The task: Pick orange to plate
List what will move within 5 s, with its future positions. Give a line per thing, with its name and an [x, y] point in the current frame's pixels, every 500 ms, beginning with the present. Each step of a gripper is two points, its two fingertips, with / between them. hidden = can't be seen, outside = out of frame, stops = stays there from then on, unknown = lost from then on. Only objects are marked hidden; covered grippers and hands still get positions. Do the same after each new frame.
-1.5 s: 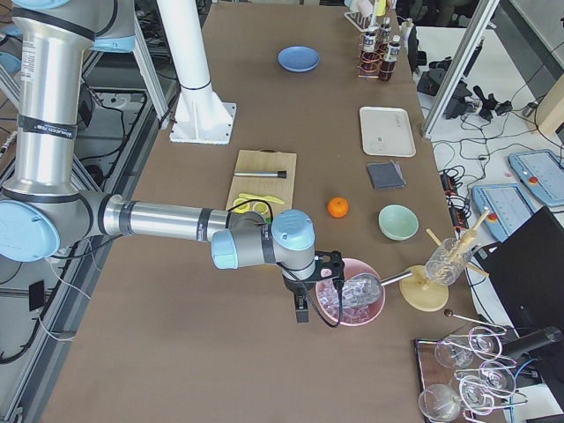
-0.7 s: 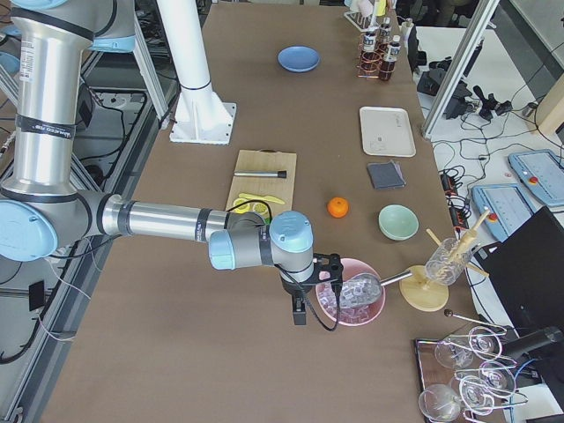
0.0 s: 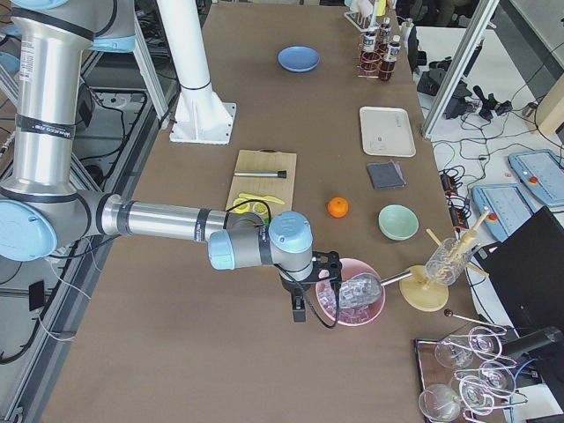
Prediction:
blue plate: [299, 58] [299, 58] [299, 58] [299, 58] [299, 58] [299, 58] [299, 58] [298, 59] [308, 62] [319, 67] [318, 85]
robot's left gripper: outside outside [329, 2]/[323, 8] [316, 29]/[312, 34] [310, 42]/[307, 46] [309, 46]/[306, 50] [307, 49]/[306, 51] [307, 50]/[306, 51] [308, 51]/[308, 51] [323, 58]/[323, 58] [331, 73]/[331, 73]
robot's right gripper: [300, 284]/[301, 316] [306, 270]/[311, 301] [313, 240]/[318, 269] [310, 234]/[314, 262] stops

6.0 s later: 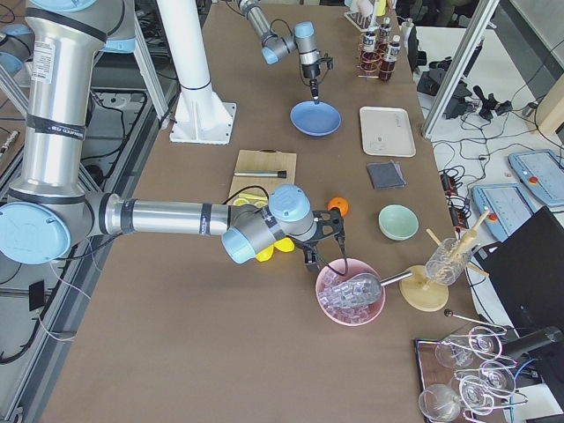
orange: [337, 207] [337, 207] [337, 207] [337, 207] [337, 207] [337, 207] [337, 207] [337, 193] [337, 178] [337, 162] [330, 148]
robot's left gripper: [316, 104]/[316, 104] [316, 105]/[316, 105] [320, 87]/[319, 92] [327, 49]/[324, 55] [328, 18]/[323, 23] [318, 5]/[314, 13] [316, 5]/[312, 12] stops
robot's right gripper: [311, 236]/[316, 264] [312, 236]/[316, 264] [327, 223]/[330, 249] [342, 202]/[345, 224] [345, 190]/[350, 209] [345, 190]/[349, 208] [340, 190]/[343, 209] [339, 197]/[343, 215] [337, 198]/[339, 213] [339, 162]/[338, 176] [326, 119]/[323, 131]

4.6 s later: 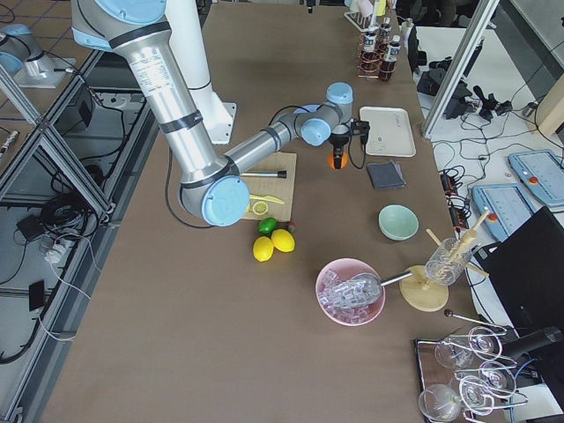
orange: [337, 160] [328, 146] [319, 132] [310, 118] [312, 119] stops
robot's left gripper: [314, 6]/[310, 13] [311, 7]/[308, 13] [310, 7]/[306, 13] [309, 7]/[306, 14] [308, 7]/[305, 13] [307, 7]/[304, 13] [307, 7]/[304, 14] [306, 7]/[303, 14] [306, 6]/[303, 12] [306, 3]/[303, 9] outside
robot's right gripper: [338, 154]/[337, 168] [324, 115]/[321, 127] [316, 115]/[313, 125] [310, 114]/[307, 125] [319, 114]/[316, 125] [317, 116]/[314, 127] [321, 114]/[318, 126] [343, 121]/[342, 136] [339, 173]/[344, 192] [324, 235]/[332, 260] [300, 288]/[307, 320]

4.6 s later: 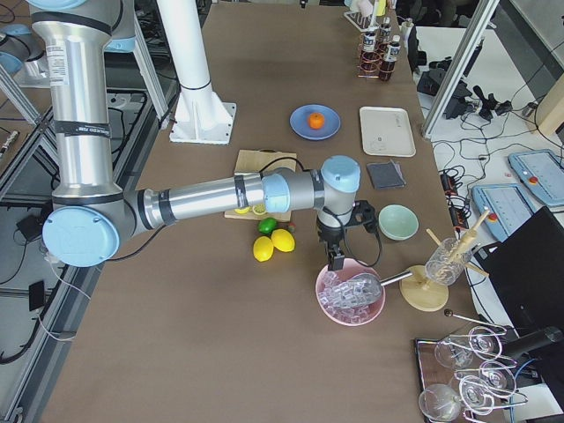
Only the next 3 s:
robot's left gripper: [306, 2]/[303, 7] outside stops
robot's right gripper: [321, 245]/[330, 272] [296, 292]/[302, 325] [293, 297]/[298, 330] [293, 296]/[298, 328] stops

